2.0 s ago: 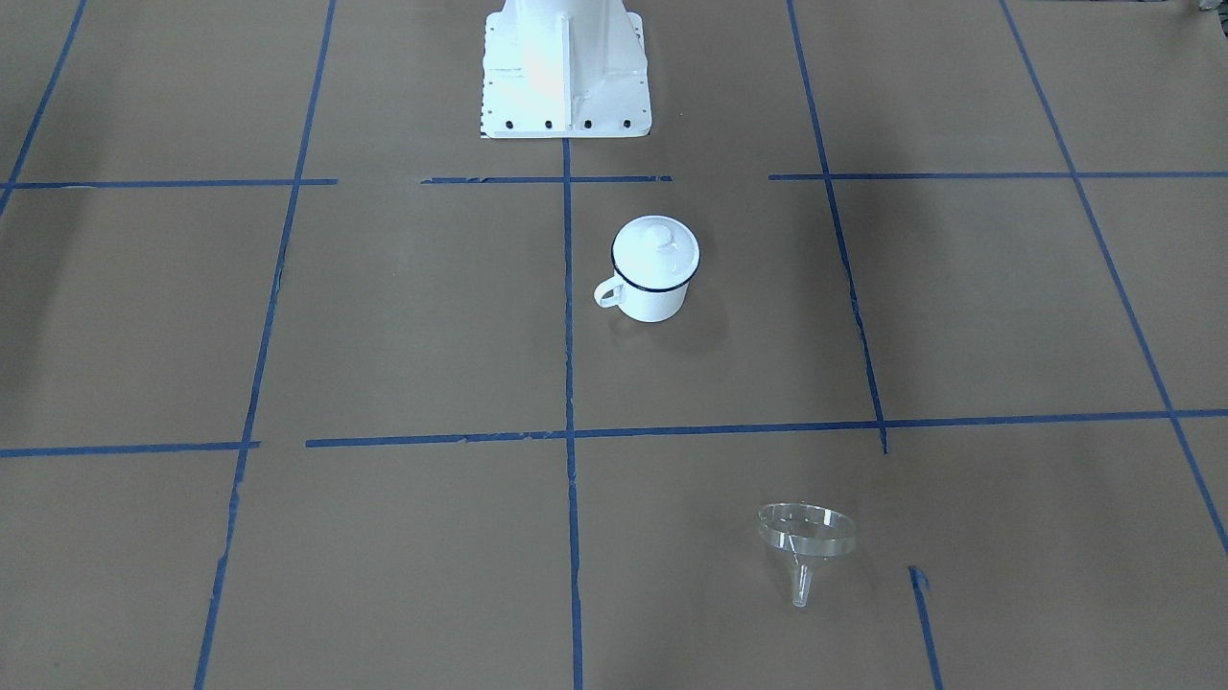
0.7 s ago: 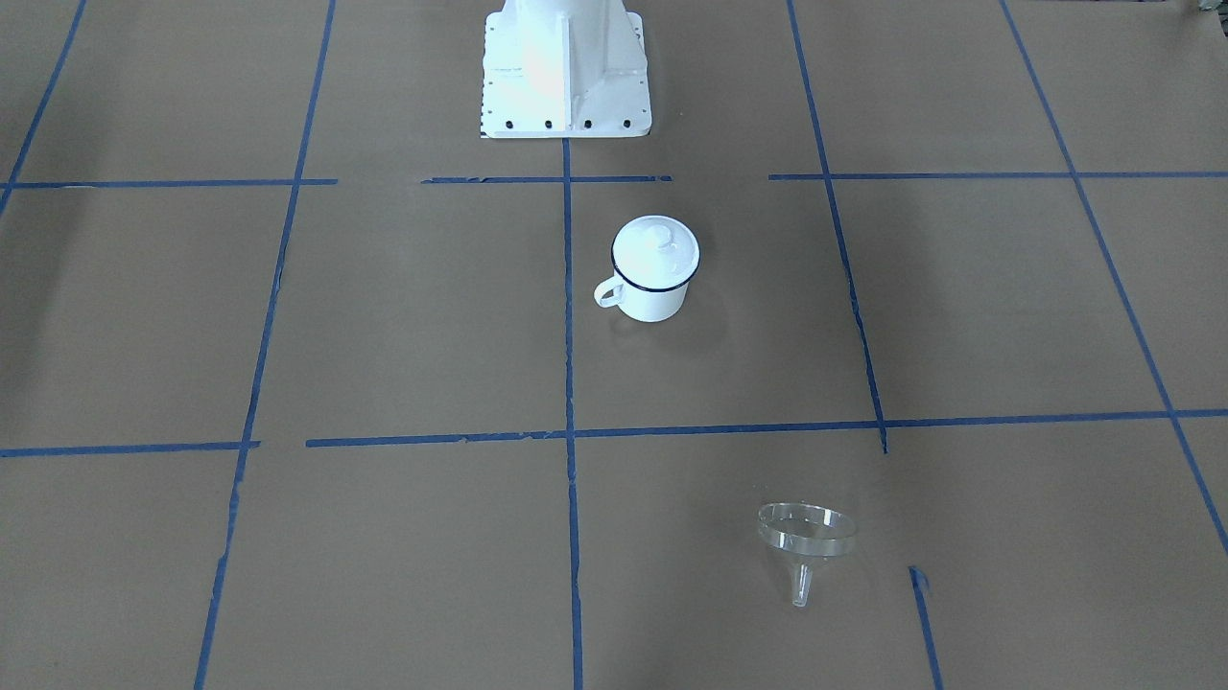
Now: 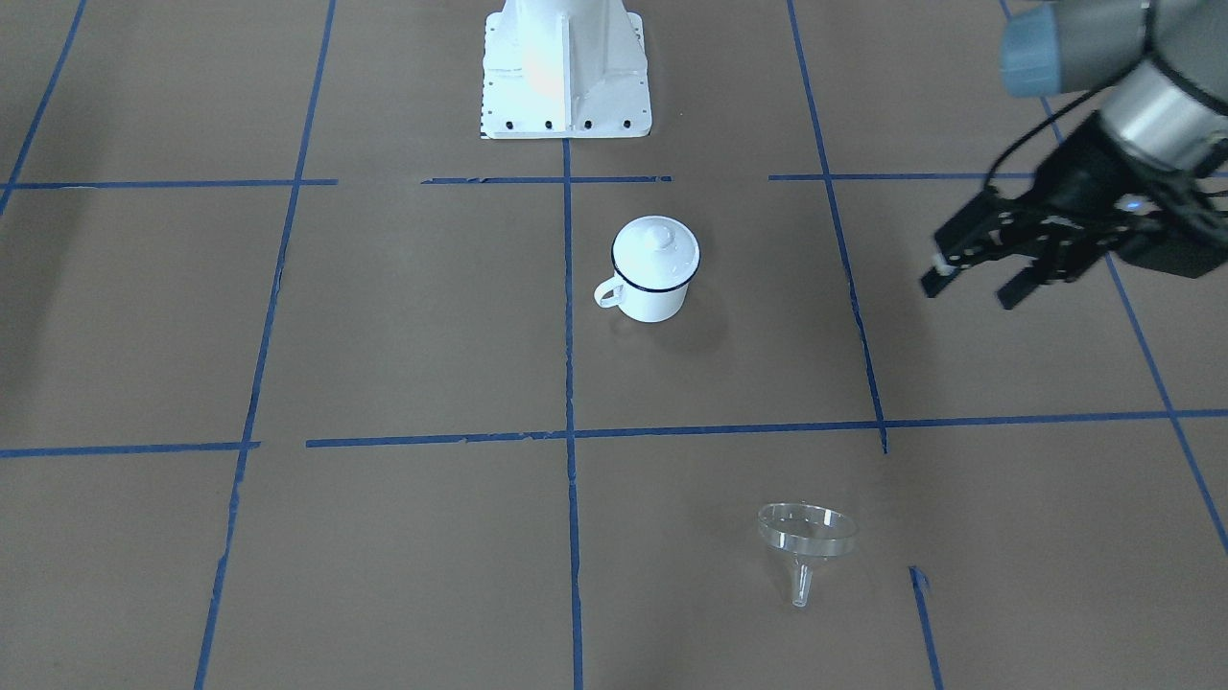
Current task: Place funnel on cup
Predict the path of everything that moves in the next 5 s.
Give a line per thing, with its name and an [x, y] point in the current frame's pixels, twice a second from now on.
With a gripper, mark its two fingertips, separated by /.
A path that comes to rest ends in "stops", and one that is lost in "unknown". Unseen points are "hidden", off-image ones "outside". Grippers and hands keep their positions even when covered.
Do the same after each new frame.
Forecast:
white round lid with knob: [654, 249] [654, 249] [654, 249] [654, 249] [654, 249] [654, 249] [654, 249] [655, 249] [657, 247] [659, 246] [681, 250]
robot's left gripper: [996, 302]/[923, 290] [755, 268]/[685, 273] [698, 245]/[631, 261] [696, 249]/[631, 266] [690, 243]/[625, 259] [692, 237]/[628, 254] [698, 238]/[634, 255] [696, 238]/[631, 254] [682, 243]/[641, 253] [674, 242]/[650, 248] [694, 222]/[667, 227]

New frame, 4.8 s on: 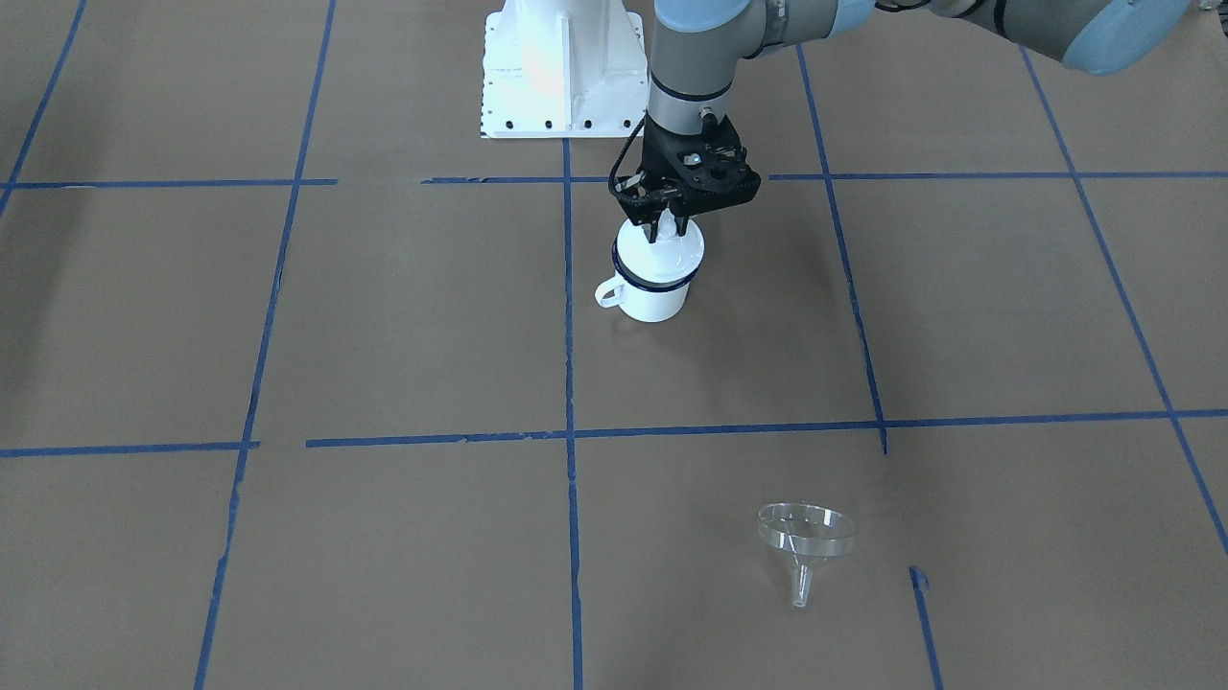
white round lid with knob: [660, 245] [713, 256] [766, 266] [792, 275] [788, 282] [784, 289] stops
robot's left gripper: [680, 235]/[655, 241] [741, 204]/[714, 208] [808, 231]/[783, 232] [813, 273]/[789, 276] [804, 282]/[781, 284] [801, 283]/[777, 285] [805, 284]/[773, 287] [807, 265]/[745, 275] [807, 306]/[766, 326] [801, 401]/[796, 435] [819, 495]/[829, 538]

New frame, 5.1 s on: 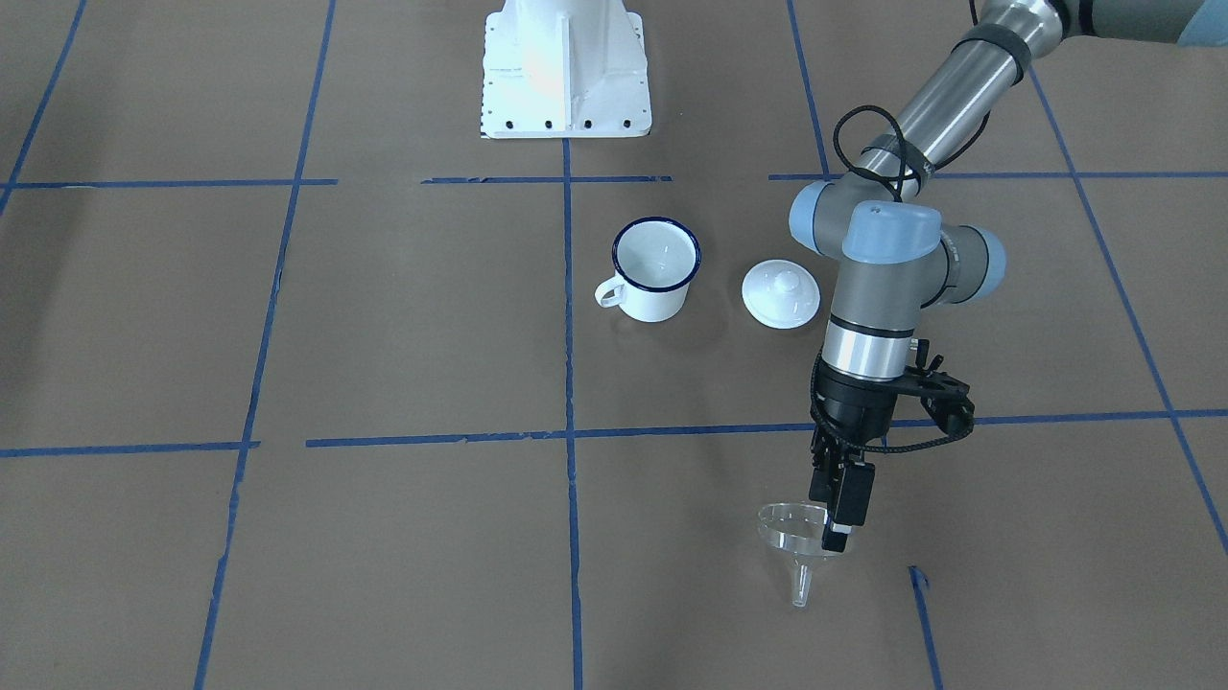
clear plastic funnel: [804, 542] [804, 542] [797, 535] [776, 513] [755, 490] [728, 372] [700, 236] [688, 233] [677, 231] [666, 228] [665, 232]
robot's left gripper: [821, 504]/[832, 548] [823, 522]/[834, 566] [819, 549]/[822, 560] [828, 560]/[829, 561] [779, 511]/[779, 512] [724, 353]/[723, 355] [684, 225]/[683, 226] [654, 182]/[652, 183] [636, 212]/[634, 214] [630, 236]/[628, 238] [629, 247]/[627, 248]

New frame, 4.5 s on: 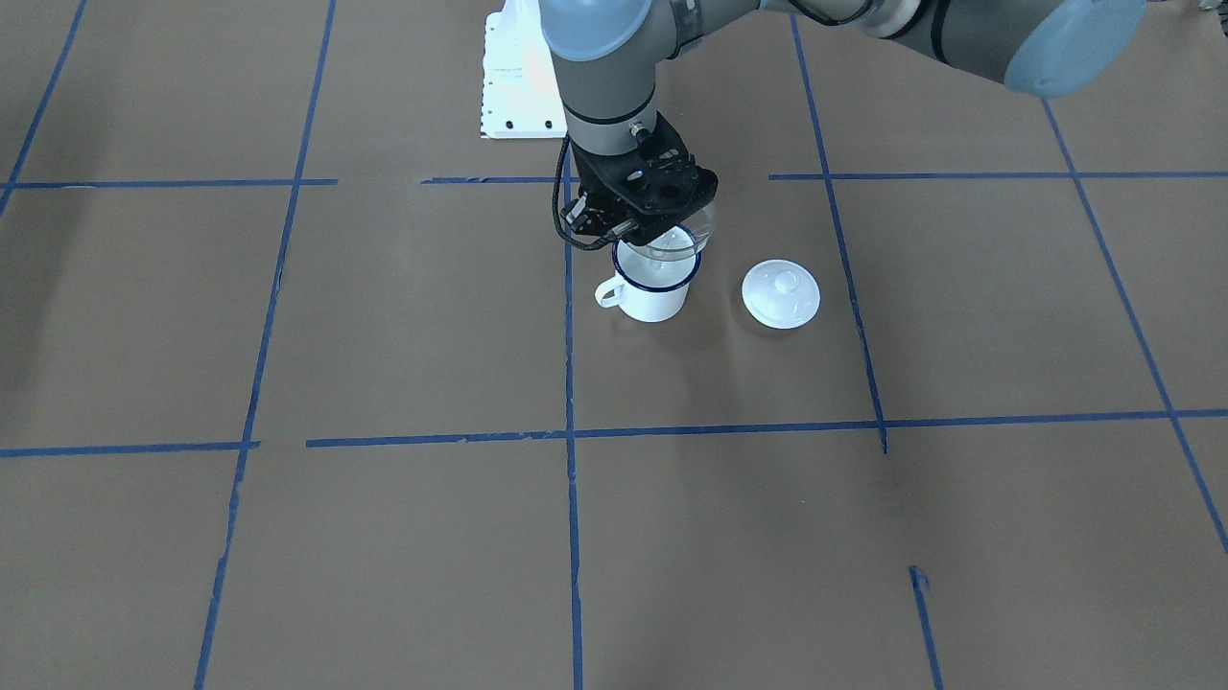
robot's left gripper: [630, 237]/[628, 238] [629, 247]/[627, 248] [632, 248]/[630, 249] [628, 255]/[626, 256] [627, 261]/[625, 262] [629, 263]/[627, 265] [653, 244]/[607, 265] [812, 227]/[732, 242] [1147, 267]/[1045, 268] outside outside

